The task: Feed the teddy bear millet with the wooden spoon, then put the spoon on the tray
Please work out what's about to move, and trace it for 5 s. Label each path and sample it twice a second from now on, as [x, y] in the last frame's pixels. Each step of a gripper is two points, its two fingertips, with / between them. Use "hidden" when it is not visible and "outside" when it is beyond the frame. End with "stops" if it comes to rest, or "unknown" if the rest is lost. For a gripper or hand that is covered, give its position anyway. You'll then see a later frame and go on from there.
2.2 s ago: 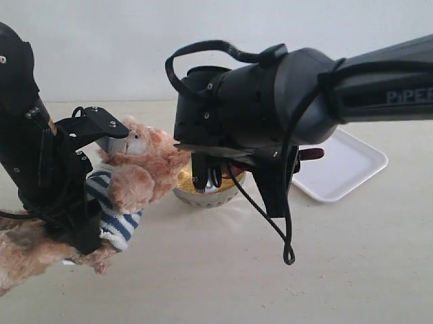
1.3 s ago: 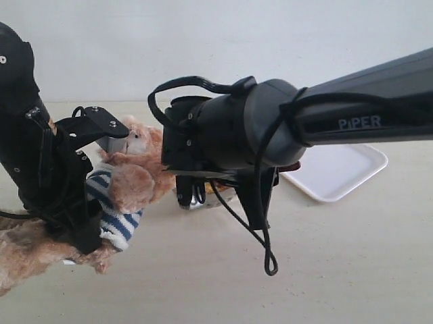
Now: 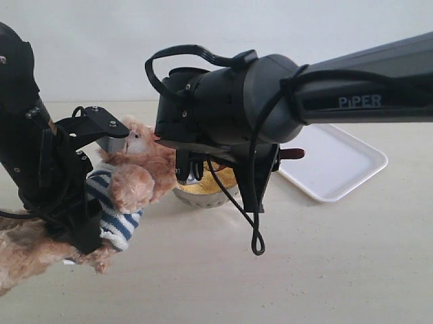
dark red wooden spoon: [248, 159] [245, 161] [243, 147] [238, 141] [224, 148] [210, 153] [200, 153] [193, 154] [186, 155] [192, 148] [189, 146]
robot's right gripper: [275, 162]/[275, 151] [270, 174]/[272, 162] [268, 154]/[272, 141] [265, 155]/[269, 142] [249, 166]/[254, 153] [243, 170]/[247, 156] [229, 167]/[233, 153] [219, 164]/[222, 151] [216, 169]/[219, 156] [226, 156]/[227, 143] [200, 157]/[198, 144]

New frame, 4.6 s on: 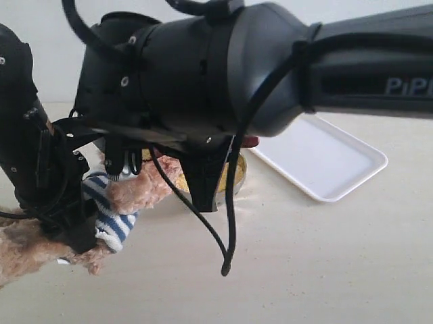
dark red wooden spoon: [193, 146] [188, 146] [183, 145] [185, 147] hidden hidden hidden hidden hidden hidden hidden
robot's left gripper: [71, 216]/[90, 247] [71, 217]/[89, 248] [72, 214]/[91, 244] [73, 215]/[92, 245] [73, 215]/[92, 245] [73, 215]/[92, 245] [75, 217]/[91, 243] [77, 222]/[87, 238] stops
robot's right gripper: [223, 153]/[223, 140] [200, 154]/[198, 141] [200, 152]/[198, 138] [217, 160]/[219, 147] [227, 140]/[227, 126] [207, 149]/[203, 136] [221, 144]/[219, 131] [230, 138]/[228, 125] [263, 117]/[264, 104] [287, 130]/[289, 116] [266, 140]/[268, 128]

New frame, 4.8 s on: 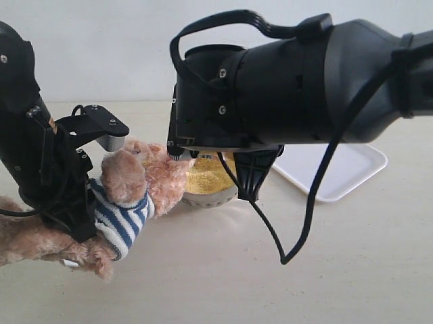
teddy bear in striped shirt: [96, 210] [96, 210] [96, 210] [97, 201] [83, 189] [71, 187] [74, 198] [76, 205] stops
dark red wooden spoon: hidden hidden [237, 146] [236, 146] [235, 146] [235, 146] hidden hidden hidden hidden [244, 165]
robot's left gripper: [77, 222]/[87, 238] [77, 222]/[87, 238] [77, 222]/[87, 238] [80, 219]/[90, 234] [54, 197]/[64, 215] [33, 187]/[43, 205] [41, 216]/[52, 234] [48, 216]/[59, 234] stops
robot's right gripper: [272, 138]/[274, 126] [263, 149]/[265, 136] [263, 149]/[266, 136] [260, 150]/[263, 137] [259, 149]/[261, 137] [259, 147]/[260, 135] [257, 147]/[254, 136] [274, 145]/[271, 134] [275, 162]/[273, 151] [273, 166]/[272, 155] [272, 179]/[272, 167]

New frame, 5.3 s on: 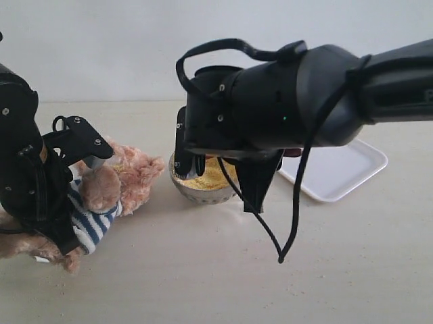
teddy bear in striped shirt: [77, 204] [86, 206] [90, 208] [90, 209] [87, 210] [79, 214] [80, 211] [80, 209] [84, 201] [88, 187] [86, 187]
dark red wooden spoon: [245, 153] [230, 142] [208, 136] [182, 144] [180, 153] hidden hidden hidden hidden hidden hidden
robot's left gripper: [48, 217]/[59, 234] [52, 217]/[62, 235] [60, 218]/[69, 237] [60, 217]/[69, 237] [60, 218]/[69, 237] [49, 223]/[58, 243] [50, 220]/[59, 240] [53, 216]/[62, 236] [53, 213]/[63, 233] [64, 195]/[74, 214] [60, 191]/[71, 210]
robot's right gripper: [270, 160]/[271, 148] [255, 146]/[257, 134] [231, 152]/[233, 139] [201, 161]/[203, 149] [203, 158]/[202, 146] [196, 153]/[193, 140] [184, 163]/[181, 150] [183, 153]/[181, 140] [184, 163]/[183, 149] [205, 160]/[208, 147] [238, 159]/[241, 146]

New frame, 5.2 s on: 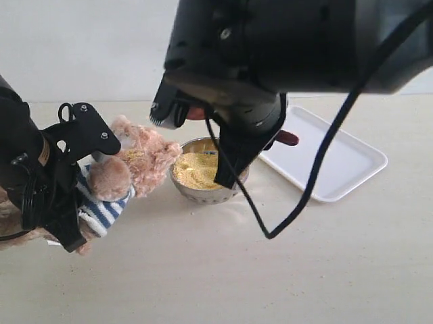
teddy bear in striped shirt: [85, 190] [82, 200] [83, 211] [84, 208] [86, 206] [85, 204] [79, 203] [75, 203] [79, 206] stops
dark red wooden spoon: [239, 124] [303, 103] [302, 124] [302, 133] [301, 142] [298, 150] [291, 155] [286, 159] stops
robot's left gripper: [60, 199]/[71, 218] [56, 210]/[67, 229] [56, 223]/[67, 242] [61, 220]/[72, 239] [64, 218]/[75, 236] [64, 218]/[75, 236] [64, 213]/[76, 231] [52, 217]/[65, 233] [39, 220]/[71, 257] outside/[37, 198] outside
robot's right gripper: [259, 139]/[264, 127] [318, 121]/[327, 113] [315, 141]/[324, 136] [315, 151]/[324, 147] [310, 163]/[319, 159] [303, 163]/[322, 156] [301, 150]/[316, 145] [321, 112]/[323, 112] [333, 76]/[334, 76] [344, 61]/[345, 60] [388, 26]/[389, 26]

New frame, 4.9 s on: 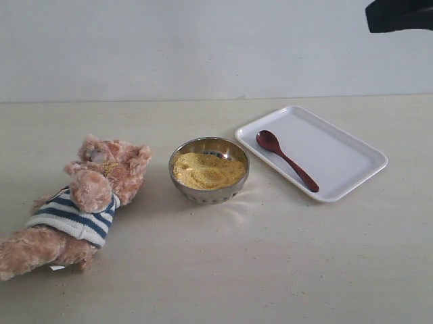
robot's right gripper: [369, 18]/[371, 17] outside outside outside outside outside outside outside stops

